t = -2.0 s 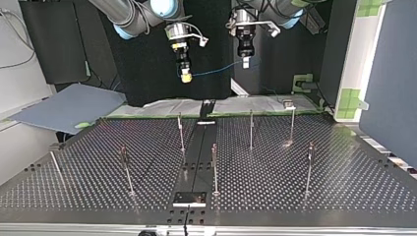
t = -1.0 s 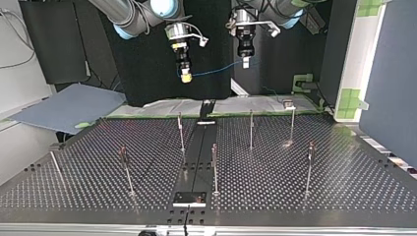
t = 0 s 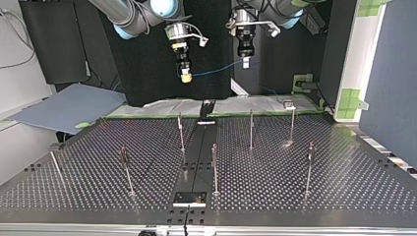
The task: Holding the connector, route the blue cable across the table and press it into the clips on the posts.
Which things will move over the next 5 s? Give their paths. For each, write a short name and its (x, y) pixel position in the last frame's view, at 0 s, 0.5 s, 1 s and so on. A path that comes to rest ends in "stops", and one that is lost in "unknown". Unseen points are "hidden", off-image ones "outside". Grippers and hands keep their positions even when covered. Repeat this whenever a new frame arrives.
blue cable: (238, 63) (238, 63) (238, 63) (238, 63) (239, 62) (240, 61) (242, 60) (242, 60) (242, 61) (242, 61) (246, 69)
robot's left gripper: (246, 67) (246, 67) (246, 67) (246, 67) (246, 67) (246, 67) (246, 67) (256, 60) (258, 54) (250, 63) (256, 67)
robot's right gripper: (188, 78) (188, 78) (188, 78) (188, 78) (188, 78) (192, 72) (193, 64) (191, 65) (190, 62) (194, 78) (201, 90)

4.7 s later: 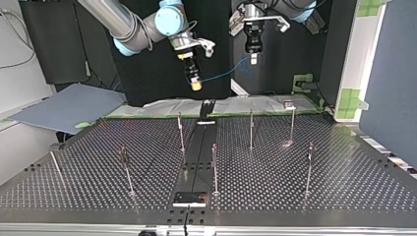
blue cable: (242, 61) (249, 74) (255, 87) (265, 96) (274, 101) (282, 112) (290, 123) (296, 131) (302, 139) (307, 146) (313, 152)
robot's left gripper: (254, 63) (258, 72) (269, 84) (281, 94) (289, 105) (303, 116) (318, 130) (323, 139) (331, 147) (338, 157) (344, 169)
robot's right gripper: (197, 84) (202, 92) (207, 99) (216, 108) (226, 113) (235, 122) (242, 130) (248, 141) (253, 151) (252, 153) (247, 158)

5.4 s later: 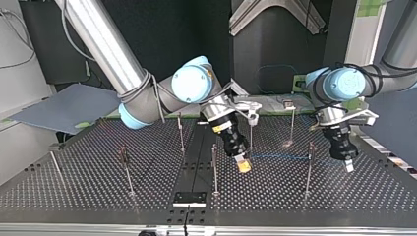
blue cable: (317, 156) (315, 155) (313, 153) (312, 152) (311, 151) (311, 151) (310, 150) (310, 150) (309, 150) stops
robot's left gripper: (351, 171) (345, 165) (335, 159) (328, 144) (321, 131) (312, 131) (300, 141) (296, 149) (288, 156) (289, 157) (286, 151)
robot's right gripper: (246, 162) (245, 159) (243, 155) (243, 153) (242, 153) (240, 153) (239, 154) (238, 154) (235, 155) (234, 155) (233, 151)

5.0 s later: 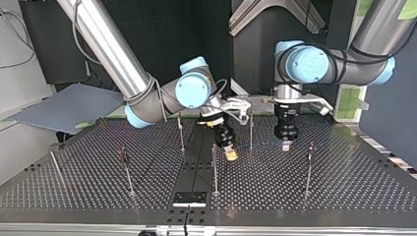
blue cable: (308, 147) (304, 140) (299, 136) (296, 133) (295, 132) stops
robot's left gripper: (286, 149) (283, 135) (271, 116) (266, 114) (264, 117) (265, 123) (267, 120) (267, 120) (267, 121) (268, 121) (268, 127)
robot's right gripper: (233, 151) (228, 137) (224, 121) (221, 115) (219, 116) (218, 120) (217, 120) (219, 119) (216, 116) (212, 115) (208, 118)

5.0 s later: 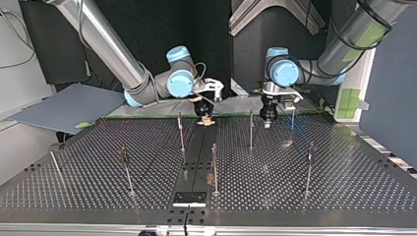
blue cable: (292, 130) (290, 131) (289, 131) (289, 128) (289, 125) (287, 122) (285, 122) (285, 122) (284, 121) stops
robot's left gripper: (268, 127) (273, 138) (274, 136) (269, 123) (264, 111) (250, 106) (232, 109) (234, 117) (234, 119) (232, 118) (235, 123)
robot's right gripper: (208, 118) (202, 123) (202, 123) (204, 122) (206, 119) (205, 120) stops

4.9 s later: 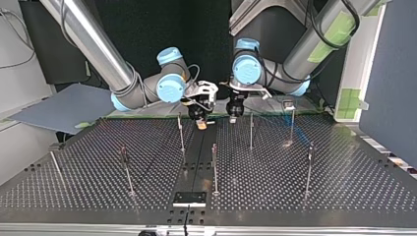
blue cable: (283, 120) (277, 119) (269, 121) (263, 128) (259, 133) (255, 138) (252, 145) (250, 148) (250, 149) (248, 144) (245, 136)
robot's left gripper: (233, 122) (236, 128) (244, 135) (247, 145) (241, 149) (240, 158) (237, 167) (239, 177) (241, 170) (243, 156) (233, 143)
robot's right gripper: (203, 121) (199, 130) (193, 139) (188, 142) (181, 145) (176, 150) (165, 158) (156, 161) stops

